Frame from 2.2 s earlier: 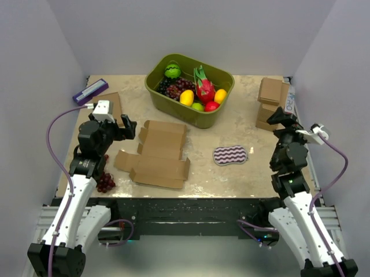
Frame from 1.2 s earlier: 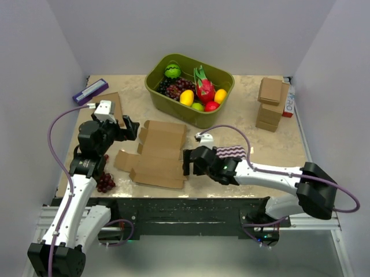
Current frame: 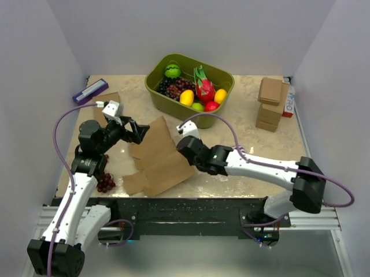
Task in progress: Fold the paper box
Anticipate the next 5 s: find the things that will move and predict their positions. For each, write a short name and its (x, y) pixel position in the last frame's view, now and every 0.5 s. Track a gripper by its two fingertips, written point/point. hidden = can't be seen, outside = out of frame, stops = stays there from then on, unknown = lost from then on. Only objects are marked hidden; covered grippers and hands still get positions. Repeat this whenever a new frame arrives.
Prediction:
brown cardboard box blank: (158, 159) (163, 144) (157, 143) (156, 151) (158, 156) (162, 154) (166, 144) (167, 146) (167, 147) (174, 141) (183, 146)
robot's left gripper: (131, 118)/(149, 126) (156, 97)/(167, 118) (159, 89)/(168, 114) (172, 106)/(176, 128) (179, 124)/(179, 127) (180, 124)/(180, 124) (170, 109)/(170, 109) (167, 108)/(167, 108) (166, 111)/(166, 111) (155, 101)/(167, 117) (146, 97)/(161, 117)
robot's right gripper: (192, 151)/(192, 151) (185, 104)/(185, 104) (180, 123)/(180, 123) (180, 128)/(180, 128) (180, 129)/(180, 129) (181, 130)/(193, 112) (195, 119)/(212, 120) (194, 125)/(213, 115) (191, 130)/(200, 121) (195, 127)/(195, 127) (199, 139)/(199, 139)

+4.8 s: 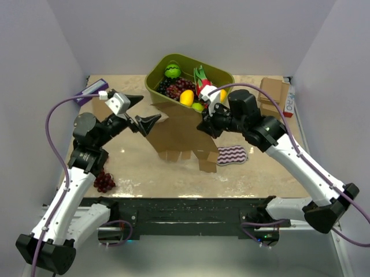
brown cardboard box blank: (182, 134) (184, 161) (183, 160) (183, 159) (183, 158) (184, 158) (184, 157) (183, 158) (185, 158) (193, 159) (197, 160)
purple zigzag sponge: (230, 155) (230, 155) (230, 155) (230, 155) (230, 155) (230, 155) (230, 155) (230, 155) (230, 155) (234, 154) (238, 152)
robot's left gripper: (143, 97)/(160, 114) (155, 102)/(166, 123) (163, 114)/(169, 128) (167, 121)/(168, 123) (164, 131)/(164, 131) (165, 133)/(165, 133) (157, 127)/(157, 127) (158, 129)/(158, 129) (160, 132)/(160, 132) (163, 135)/(163, 135) (162, 135)/(163, 136)
robot's right gripper: (198, 126)/(198, 126) (199, 140)/(199, 140) (196, 138)/(196, 138) (195, 135)/(195, 135) (189, 130)/(203, 123) (190, 134)/(197, 145) (197, 121)/(202, 135) (187, 127)/(190, 143) (192, 129)/(192, 142) (196, 136)/(196, 136) (197, 140)/(197, 140)

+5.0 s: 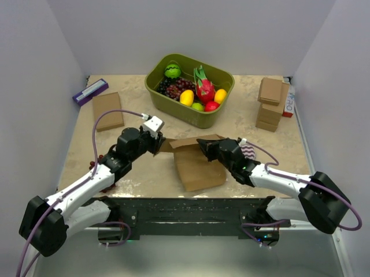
brown cardboard box blank: (198, 160) (205, 163) (205, 163) (205, 163) (205, 163) (206, 163) (207, 163) (208, 163) stops
purple zigzag sponge: (239, 152) (249, 151) (249, 151) (250, 150) (250, 150) (251, 150) (251, 150) (252, 150) stops
robot's left gripper: (159, 133)/(165, 137) (162, 122)/(175, 130) (172, 146)/(183, 149) (179, 151)/(188, 154) (184, 150)/(193, 153) (173, 140)/(185, 148) (146, 151)/(161, 151) (159, 152)/(171, 156) (170, 154)/(181, 162) (172, 154)/(183, 160) (174, 153)/(185, 162)

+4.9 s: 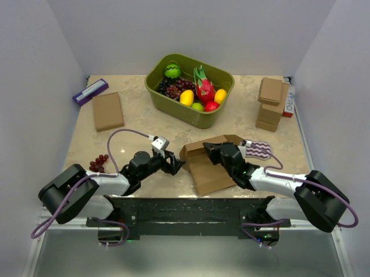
brown cardboard box blank: (210, 163) (210, 163) (211, 162) (213, 164) (217, 165) (219, 166) (218, 167) (213, 169) (196, 164) (187, 163) (184, 164)
purple zigzag sponge: (254, 149) (254, 149) (255, 149) (257, 149) (259, 150) stops
robot's left gripper: (174, 153)/(185, 161) (178, 154)/(187, 161) (176, 151)/(185, 156) (183, 152)/(192, 158) (187, 154)/(195, 159) (193, 156)/(199, 160) (191, 155)/(198, 158) (192, 153)/(192, 153) (177, 145)/(177, 145) (167, 146)/(168, 146) (167, 147)/(168, 147)
robot's right gripper: (204, 144)/(204, 144) (204, 144)/(204, 144) (204, 144)/(204, 144) (205, 144)/(205, 144) (210, 148)/(210, 148) (211, 148)/(211, 148) (212, 148)/(212, 148) (211, 148)/(211, 148) (209, 138)/(220, 149) (214, 146)/(233, 150) (220, 159)/(227, 160)

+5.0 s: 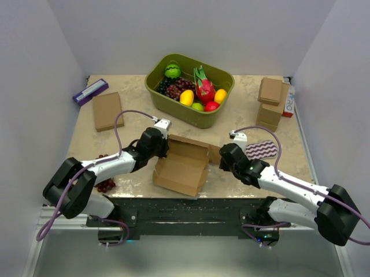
brown cardboard box blank: (184, 164) (182, 162) (179, 161) (175, 158) (174, 162) (174, 164) (174, 164) (172, 165) stops
robot's left gripper: (167, 147)/(168, 147) (164, 144)/(165, 144) (163, 143)/(163, 143) (154, 143)/(154, 143) (154, 147)/(155, 147) (154, 147)/(154, 147) (154, 148)/(154, 148) (154, 148)/(155, 148) (155, 147)/(156, 147) (159, 148)/(159, 148) (161, 148)/(161, 148)
robot's right gripper: (221, 160)/(226, 160) (219, 158)/(219, 158) (218, 158)/(218, 158) (214, 141)/(234, 145) (216, 147)/(232, 150) (217, 145)/(231, 149) (222, 137)/(237, 143) (200, 149)/(213, 150) (195, 157)/(207, 157) (194, 160)/(205, 158) (192, 162)/(202, 158)

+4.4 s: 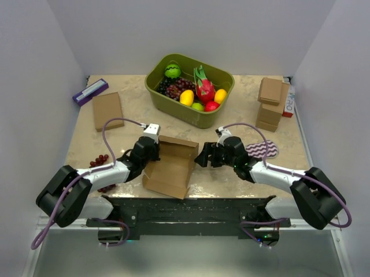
brown cardboard box blank: (171, 166) (171, 167) (171, 167) (171, 168) (176, 168) (180, 169) (184, 167) (184, 165) stops
robot's right gripper: (195, 160)/(207, 158) (192, 162)/(203, 159) (190, 162)/(200, 157) (188, 163)/(199, 159) (192, 157)/(200, 156) (198, 155)/(204, 154) (204, 152)/(204, 152) (202, 148)/(203, 148) stops

